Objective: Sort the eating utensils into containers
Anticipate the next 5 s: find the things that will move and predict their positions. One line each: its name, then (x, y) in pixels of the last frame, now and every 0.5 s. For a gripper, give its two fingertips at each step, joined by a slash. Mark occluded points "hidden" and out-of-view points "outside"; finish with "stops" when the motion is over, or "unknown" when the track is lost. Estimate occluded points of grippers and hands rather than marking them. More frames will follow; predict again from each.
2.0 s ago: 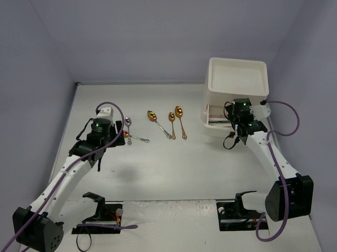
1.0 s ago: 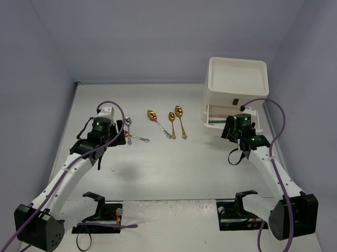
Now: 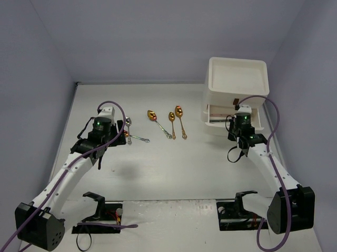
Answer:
white drawer with chopsticks: (233, 120) (232, 118) (232, 115) (232, 112) (232, 111) stops
robot's right gripper: (232, 133)/(234, 133) (231, 128)/(232, 129) (230, 122)/(232, 122) (225, 116)/(233, 116) (222, 113)/(234, 112) (223, 111)/(236, 112) (224, 109)/(238, 111) (228, 99)/(244, 100) (228, 102)/(239, 102) (233, 101)/(235, 101) (235, 112)/(238, 112)

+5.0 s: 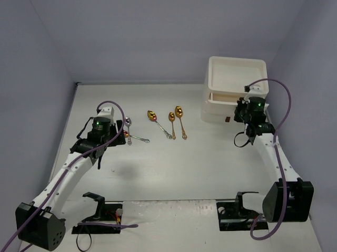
large iridescent spoon: (158, 123) (158, 123) (158, 123) (158, 123) (158, 123) (158, 123) (158, 123) (158, 123) (158, 123) (153, 127) (163, 103)
robot's left gripper: (109, 137)/(123, 136) (110, 138)/(124, 136) (110, 138)/(124, 136) (110, 138)/(124, 136) (110, 138)/(124, 136) (104, 138)/(118, 137) (96, 140)/(111, 138) stops
robot's right gripper: (235, 111)/(237, 111) (236, 124)/(239, 124) (235, 126)/(237, 126) (234, 126)/(237, 127) (233, 113)/(247, 114) (182, 104)/(194, 99) (157, 130)/(165, 124) (156, 129)/(162, 124) (156, 126)/(159, 123) (152, 129)/(153, 128) (157, 103)/(159, 102)

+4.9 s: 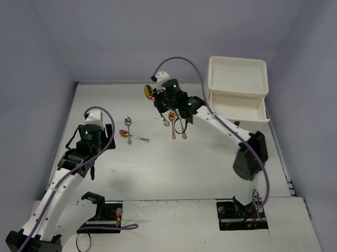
large iridescent spoon: (156, 103) (212, 97) (245, 94) (238, 102) (234, 107) stops
small gold spoon: (172, 124) (172, 124) (172, 124) (172, 124) (172, 124) (172, 124) (172, 124) (169, 125) (170, 108) (203, 91) (232, 105)
robot's right gripper: (155, 105)/(156, 104) (211, 96)/(213, 97) (245, 92)/(246, 93) (235, 91)/(239, 100) (187, 80)/(199, 81) (166, 114)/(175, 112) (170, 123)/(176, 122) (171, 122)/(172, 122) (160, 117)/(162, 117) (221, 86)/(222, 87) (241, 100)/(241, 102)

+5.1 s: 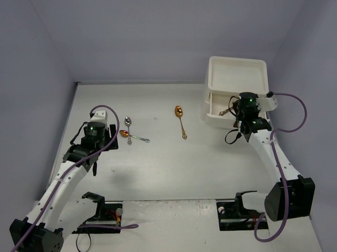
small gold spoon: (235, 107) (230, 111) (230, 111) (230, 111) (230, 111) (230, 111) (230, 111) (230, 111) (230, 111) (238, 112) (239, 112)
large gold spoon: (181, 121) (181, 121) (181, 121) (181, 121) (181, 121) (175, 123) (165, 115) (227, 97) (238, 102) hidden hidden
robot's left gripper: (99, 141)/(114, 140) (99, 142)/(114, 141) (100, 142)/(115, 141) (100, 142)/(114, 141) (100, 142)/(114, 141) (100, 142)/(114, 141) (100, 142)/(114, 141) (100, 142)/(114, 141) (100, 142)/(114, 141) (105, 140)/(119, 138) (121, 126)/(131, 125)
robot's right gripper: (238, 100)/(240, 104) (213, 84)/(224, 88) (171, 109)/(181, 106) (172, 123)/(179, 121) (178, 121)/(184, 120) (174, 122)/(175, 122) (164, 114)/(165, 114) (227, 93)/(228, 94) (242, 95)/(244, 100) (233, 85)/(242, 94) (228, 93)/(240, 98)

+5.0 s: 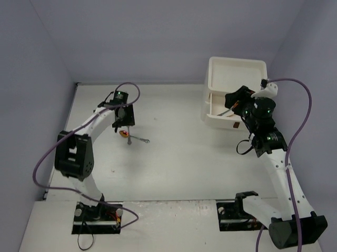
small silver spoon: (128, 129) (128, 129) (128, 129) (142, 109) (167, 116) (172, 116) (172, 116) (206, 101) (234, 103) hidden hidden
robot's left gripper: (122, 126)/(132, 125) (126, 130)/(132, 129) (129, 129)/(130, 129) (143, 109)/(144, 109) (168, 115)/(170, 116) (173, 115)/(174, 116) (172, 114)/(176, 115) (142, 116)/(159, 116) (123, 134)/(139, 128) (111, 138)/(125, 131) (116, 141)/(125, 137)
robot's right gripper: (227, 94)/(239, 99) (224, 101)/(236, 105) (221, 102)/(234, 106) (208, 101)/(219, 103) (182, 101)/(193, 100) (174, 103)/(181, 102) (176, 103)/(177, 103) (207, 93)/(209, 93) (250, 92)/(253, 95) (243, 91)/(252, 99) (238, 92)/(249, 99)

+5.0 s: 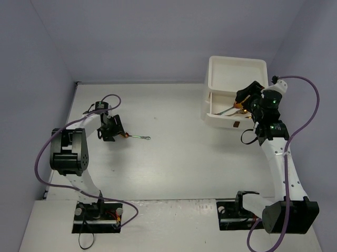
small iridescent spoon: (133, 137) (136, 134) (140, 128) (147, 120) (152, 124) (153, 128) (157, 126) (182, 112) (238, 102) (237, 106) (234, 110)
robot's left gripper: (116, 141)/(125, 137) (123, 133)/(126, 133) (125, 122)/(126, 122) (138, 108)/(140, 109) (144, 114)/(145, 114) (144, 117)/(146, 117) (140, 114)/(147, 117) (107, 118)/(125, 120) (100, 139)/(117, 140) (101, 137)/(118, 138) (103, 138)/(120, 139)
robot's right gripper: (238, 92)/(249, 99) (233, 96)/(243, 102) (208, 96)/(219, 96) (158, 125)/(165, 117) (148, 133)/(156, 123) (148, 132)/(154, 124) (150, 131)/(151, 129) (184, 104)/(185, 104) (242, 103)/(243, 105) (240, 96)/(244, 110) (238, 92)/(248, 103)

